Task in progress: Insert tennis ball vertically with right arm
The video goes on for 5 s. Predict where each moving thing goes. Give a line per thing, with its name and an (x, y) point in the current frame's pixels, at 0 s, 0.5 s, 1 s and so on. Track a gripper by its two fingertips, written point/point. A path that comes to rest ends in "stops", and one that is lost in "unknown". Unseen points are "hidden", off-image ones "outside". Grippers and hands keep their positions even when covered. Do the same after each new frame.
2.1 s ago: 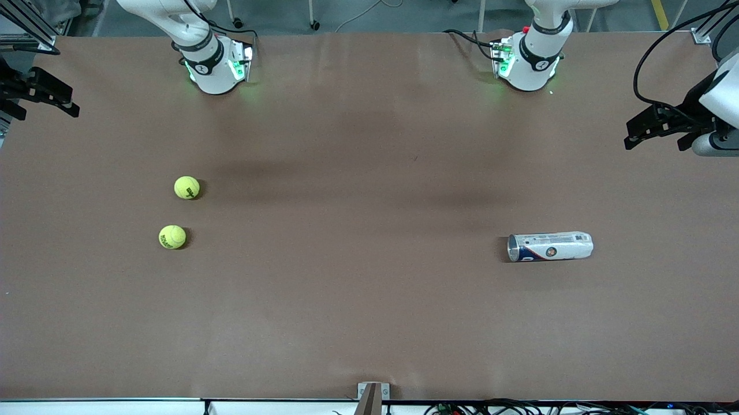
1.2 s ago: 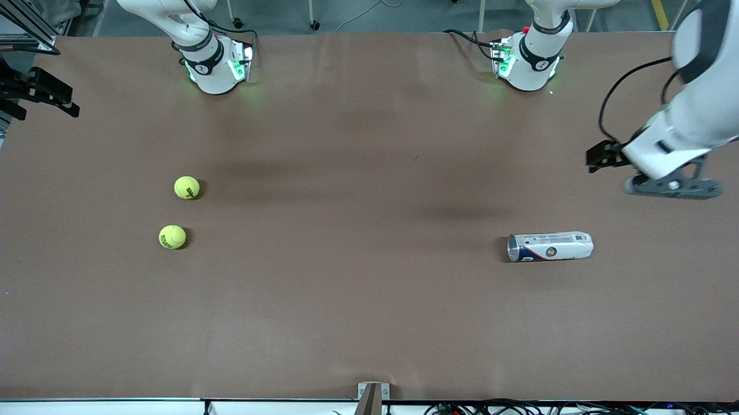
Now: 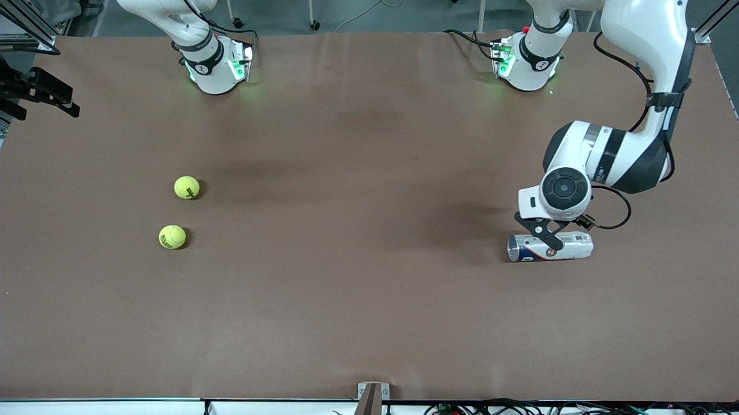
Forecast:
white tennis ball can: (550, 247) (550, 247) (550, 247) (550, 248) (551, 252) (551, 255) (552, 256) (540, 257) (519, 257) (453, 250) (400, 257)
robot's left gripper: (549, 199)/(578, 220) (553, 203)/(580, 226) (548, 216)/(569, 242) (549, 230)/(565, 257) (551, 237)/(566, 264) (549, 242)/(561, 268) (551, 247)/(559, 267) (544, 250)/(550, 270) (518, 248)/(524, 269) (455, 242)/(463, 264) (400, 255)/(410, 276)
robot's right gripper: (28, 116)/(77, 113) (28, 116)/(77, 113) (25, 115)/(75, 113) (20, 120)/(69, 119) (32, 154)/(78, 154) (47, 180)/(88, 181) (88, 192)/(124, 194) (125, 199)/(157, 201) (136, 214)/(167, 216) (151, 227)/(181, 229) (151, 228)/(181, 230)

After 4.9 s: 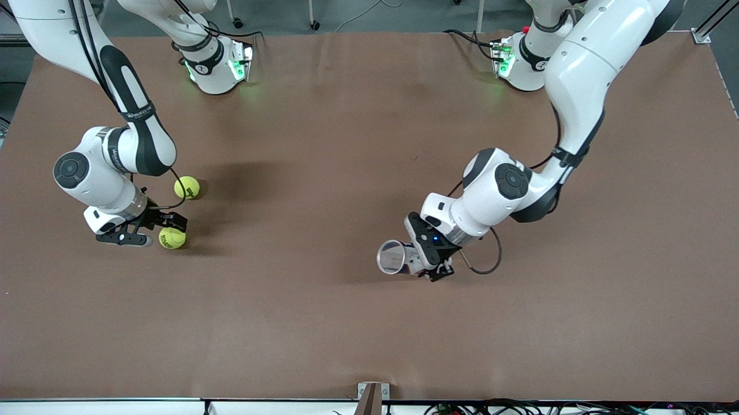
white tennis ball can: (408, 258) (368, 249) (347, 239) (338, 237) (330, 235) stops
yellow tennis ball: (172, 236) (172, 236) (172, 236) (173, 237) (173, 238) (174, 239) (207, 225) (244, 210) (291, 204) (315, 222) (324, 223)
robot's left gripper: (409, 254)/(419, 276) (364, 251)/(376, 270) (339, 239)/(352, 257) (326, 234)/(340, 251) stops
robot's right gripper: (152, 227)/(182, 229) (154, 233)/(183, 236) (157, 238)/(186, 241) (163, 239)/(186, 241) (164, 241)/(184, 243) (165, 241)/(185, 244) (176, 231)/(197, 236) (235, 207)/(254, 220) (284, 198)/(300, 216) (309, 217)/(322, 237) (316, 219)/(330, 238)

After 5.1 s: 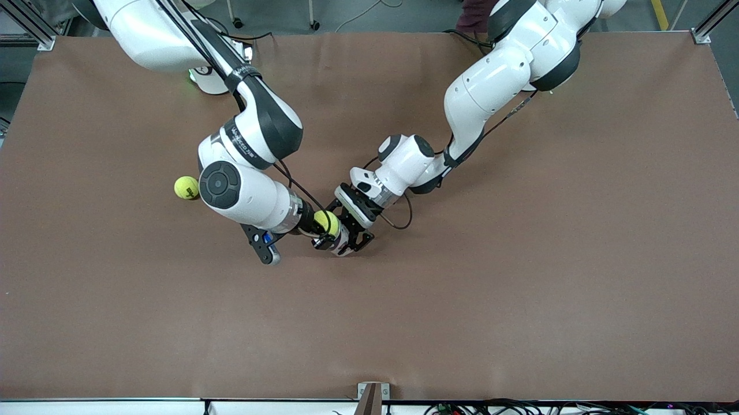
yellow tennis ball: (326, 224) (329, 231) (330, 234) (334, 236) (337, 237) stops
yellow tennis ball: (187, 187) (187, 187) (187, 187) (187, 187) (187, 187) (187, 187) (187, 187) (187, 187) (186, 190) (191, 206) (231, 197)
robot's right gripper: (317, 218)/(331, 238) (311, 213)/(330, 241) (239, 222)/(265, 245) (176, 203)/(207, 216) (153, 192)/(182, 196) (168, 191)/(196, 191) (173, 189)/(200, 189) (176, 184)/(202, 184) (179, 188)/(197, 188) (184, 200)/(203, 205) (226, 189)/(244, 200)

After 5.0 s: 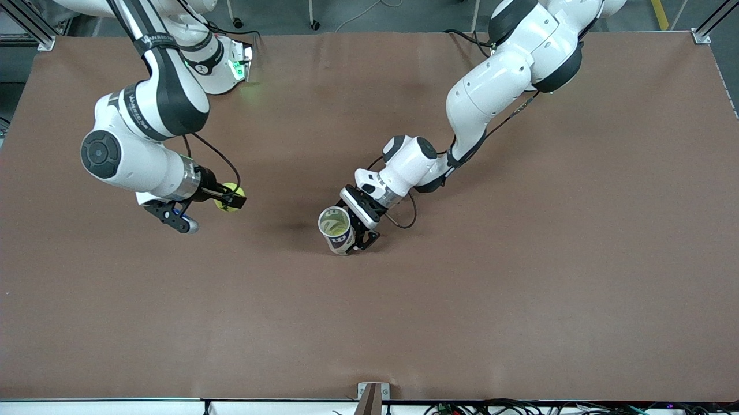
yellow tennis ball: (230, 197) (279, 190) (310, 200) (337, 209) (335, 216) (335, 218) (336, 225) stops
robot's left gripper: (328, 231)/(346, 252) (328, 231)/(346, 252) (328, 231)/(346, 252) (329, 231)/(346, 252) (329, 231)/(346, 252) (329, 231)/(346, 252) (329, 230)/(347, 251) (335, 227)/(354, 250) (356, 226)/(376, 249) (393, 239)/(415, 261) (466, 254)/(493, 277)
robot's right gripper: (225, 189)/(244, 200) (276, 182)/(291, 198) (312, 189)/(324, 210) (337, 200)/(347, 221) (333, 205)/(343, 226) (334, 208)/(344, 229) (331, 206)/(345, 237) (284, 220)/(303, 247) (183, 224)/(215, 236) (86, 221)/(124, 220) (53, 201)/(95, 198)

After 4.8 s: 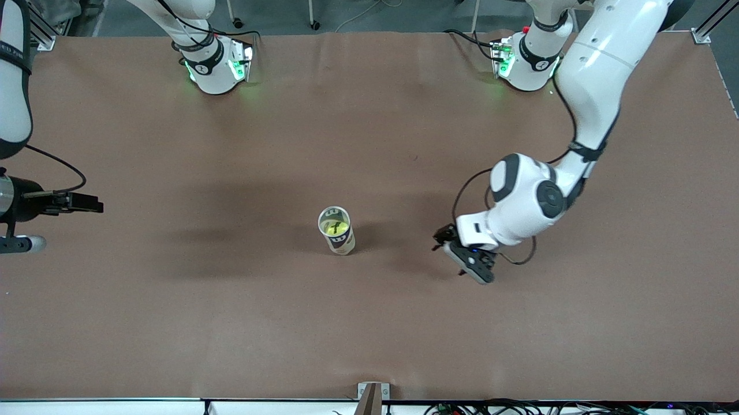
robot's left gripper: (432, 249)/(457, 272) (511, 257)/(543, 280) (563, 239)/(604, 254) (612, 195)/(660, 206) (643, 146)/(695, 154) (632, 133)/(681, 135) (609, 130)/(657, 132) (611, 120)/(658, 118) (618, 124)/(666, 123) stops
robot's right gripper: (60, 211)/(101, 209) (48, 187)/(92, 185) (51, 184)/(95, 184) (60, 185)/(104, 184) (59, 183)/(104, 183) (53, 177)/(99, 177) (50, 172)/(94, 173) (50, 165)/(95, 164) (49, 162)/(94, 161) (53, 151)/(101, 150) (38, 134)/(86, 134)

